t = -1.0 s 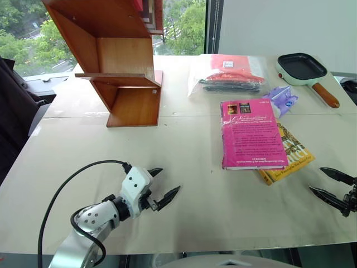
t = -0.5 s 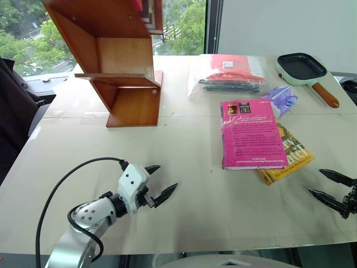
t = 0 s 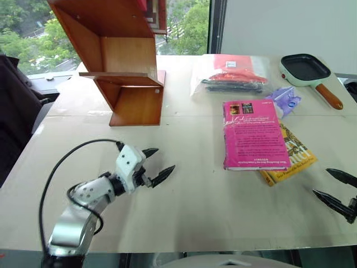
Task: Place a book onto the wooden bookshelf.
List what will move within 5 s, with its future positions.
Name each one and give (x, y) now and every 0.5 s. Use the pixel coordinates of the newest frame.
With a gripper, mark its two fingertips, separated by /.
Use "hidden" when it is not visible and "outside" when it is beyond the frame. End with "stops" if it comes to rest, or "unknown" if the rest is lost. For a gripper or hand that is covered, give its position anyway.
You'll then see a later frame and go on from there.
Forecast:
pink paperback book: (253, 133) (253, 133) (253, 133) (262, 135) (252, 120) (243, 105) (239, 80) (240, 48) (215, 25) (169, 41) (131, 60)
left gripper: (159, 149)/(176, 165) (209, 136)/(223, 146) (229, 143)/(237, 140) (237, 142)/(240, 140) (226, 131)/(229, 130) (215, 119)/(218, 119) (210, 98)/(212, 99) (209, 64)/(212, 67) (186, 36)/(190, 40) (151, 49)/(155, 54) (114, 60)/(118, 68)
right gripper: (326, 169)/(312, 190) (317, 160)/(303, 189) (316, 151)/(300, 179) (312, 151)/(297, 178) (308, 149)/(293, 177) (304, 148)/(289, 175) (300, 146)/(285, 173) (300, 131)/(287, 158) (300, 106)/(293, 130) (289, 92)/(288, 112) (284, 99)/(283, 119)

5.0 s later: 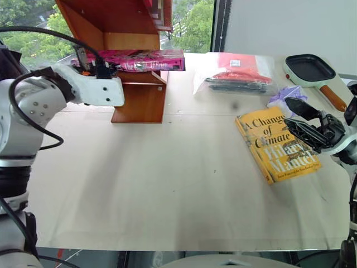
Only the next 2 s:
pink paperback book: (131, 60) (124, 62) stops
left gripper: (114, 60)/(118, 68) (91, 52)/(106, 70) (70, 42)/(100, 74) (109, 99)/(138, 124) (151, 160)/(169, 174)
right gripper: (284, 99)/(283, 119) (281, 101)/(279, 121) (277, 103)/(275, 124) (288, 128)/(281, 148) (308, 156)/(296, 175)

